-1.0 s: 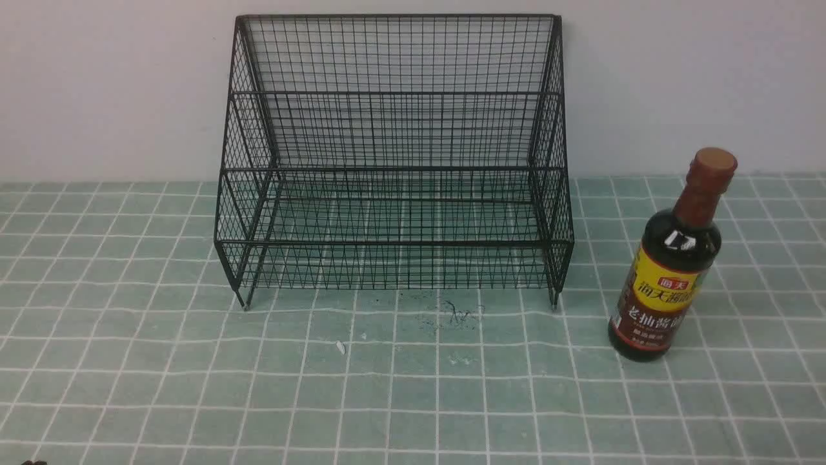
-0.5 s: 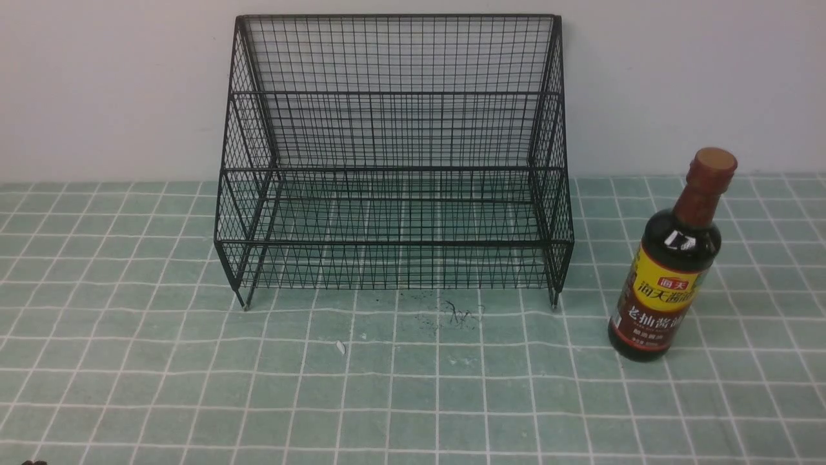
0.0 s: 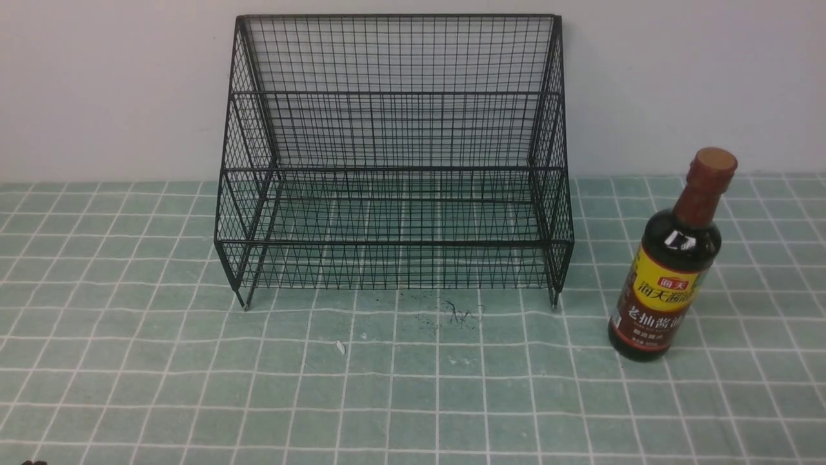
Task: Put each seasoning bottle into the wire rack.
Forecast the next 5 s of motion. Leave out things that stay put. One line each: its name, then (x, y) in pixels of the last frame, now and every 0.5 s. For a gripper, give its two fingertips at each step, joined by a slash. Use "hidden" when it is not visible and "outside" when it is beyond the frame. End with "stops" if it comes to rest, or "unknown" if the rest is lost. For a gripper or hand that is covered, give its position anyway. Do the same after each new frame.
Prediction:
dark soy sauce bottle: (671, 262) (671, 262) (671, 262) (671, 262) (671, 262) (672, 263) (672, 264) (680, 163) (519, 129) (512, 149) (507, 178)
robot's right gripper: outside outside outside outside (747, 180)/(781, 173) (662, 176)/(724, 161) (666, 195)/(692, 187) (685, 60)/(707, 47) (507, 9)/outside (484, 61)/(505, 50) (483, 104)/(505, 92)

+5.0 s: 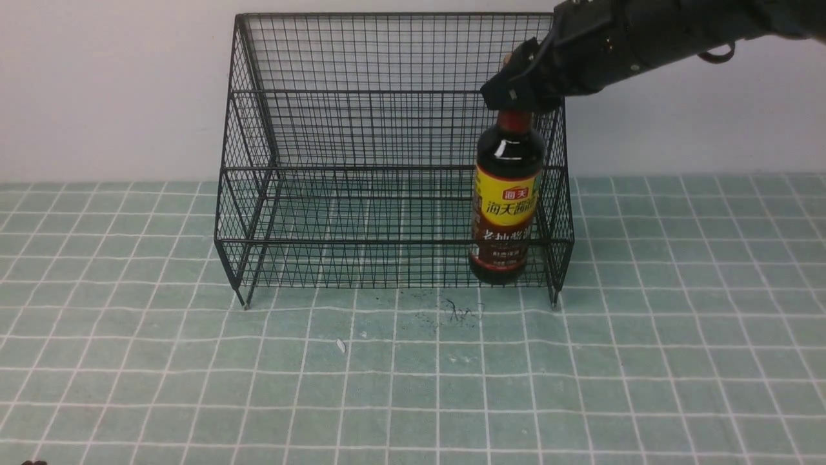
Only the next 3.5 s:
robot's right gripper: (483, 104)/(505, 92) outside outside outside outside outside outside outside

